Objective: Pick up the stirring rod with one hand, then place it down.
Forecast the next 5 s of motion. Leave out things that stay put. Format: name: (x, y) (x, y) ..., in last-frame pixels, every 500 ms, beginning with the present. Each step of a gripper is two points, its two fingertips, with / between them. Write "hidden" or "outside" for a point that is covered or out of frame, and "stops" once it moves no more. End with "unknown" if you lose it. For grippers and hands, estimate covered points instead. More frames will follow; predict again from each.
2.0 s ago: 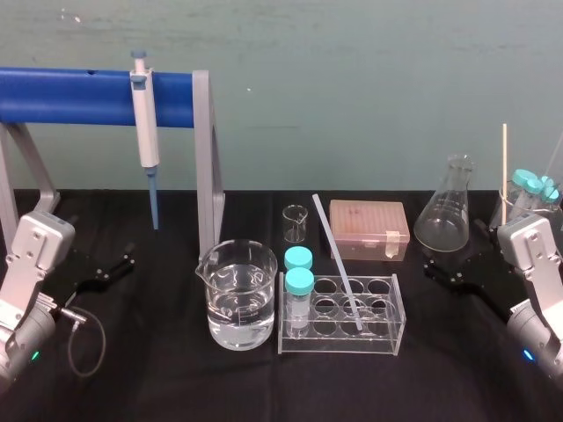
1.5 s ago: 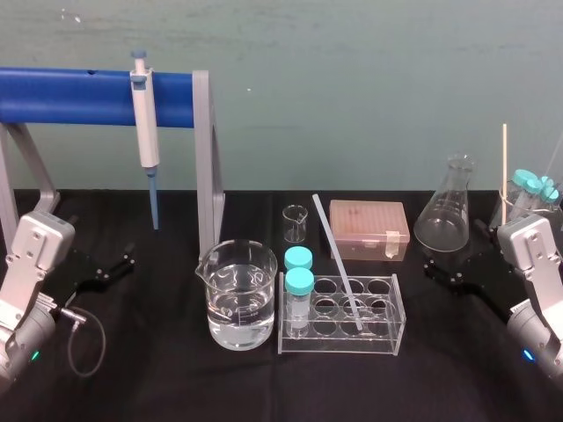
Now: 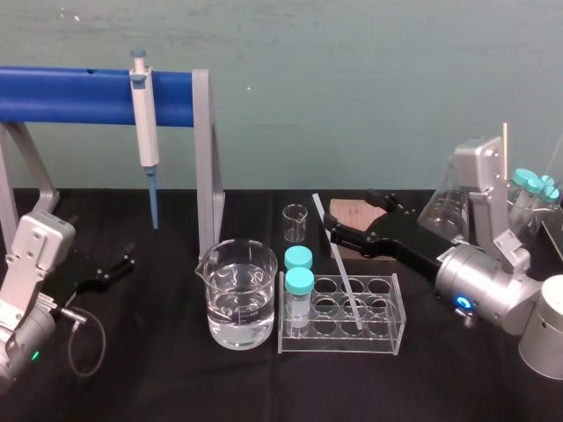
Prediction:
white translucent stirring rod: (338, 262) (338, 262) (338, 262) (338, 262) (340, 261) (343, 261) (344, 258) (347, 249) (355, 236) (377, 182) (409, 153)
robot's right gripper: (324, 217)/(365, 196) (301, 225)/(340, 201) (300, 230)/(339, 208) (301, 229)/(339, 208) (306, 226)/(334, 210) (317, 221)/(326, 216) (321, 220)/(325, 218) (329, 210)/(333, 208) (336, 206)/(339, 204) (367, 131)/(372, 128) (400, 110)/(404, 108)

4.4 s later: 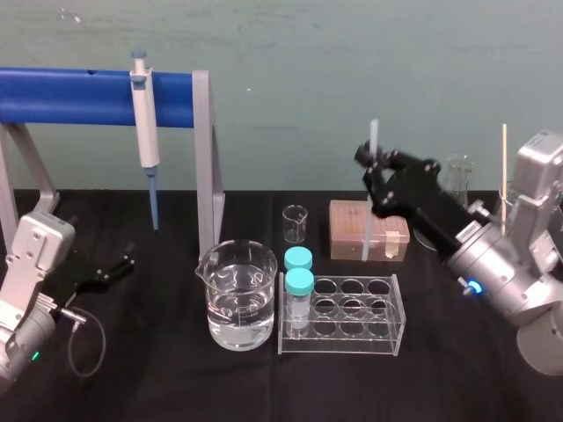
white translucent stirring rod: (369, 190) (407, 151) (415, 160) (414, 162) (413, 163) (411, 164) (410, 165) (411, 165) (407, 169) (379, 185) (351, 201)
robot's right gripper: (356, 149)/(360, 147) (396, 108)/(401, 106) (403, 117)/(408, 115) (403, 120)/(407, 117) (400, 120)/(405, 118) (399, 122)/(404, 119) (397, 123)/(402, 121) (399, 123)/(404, 120) (400, 124)/(405, 121) (395, 129)/(399, 126) (333, 151)/(336, 148)

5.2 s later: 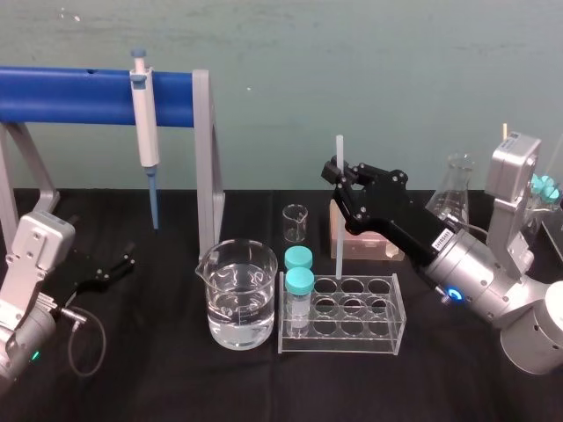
white translucent stirring rod: (340, 207) (348, 218) (349, 223) (354, 232) (354, 241) (354, 250) (351, 256) (346, 259) stops
robot's right gripper: (323, 166)/(326, 163) (330, 180)/(333, 178) (331, 183)/(335, 180) (337, 192)/(341, 190) (337, 197)/(341, 195) (337, 210)/(341, 207) (340, 216)/(344, 214) (334, 217)/(346, 211) (323, 221)/(353, 205) (400, 192)/(448, 179) (434, 217)/(483, 208)

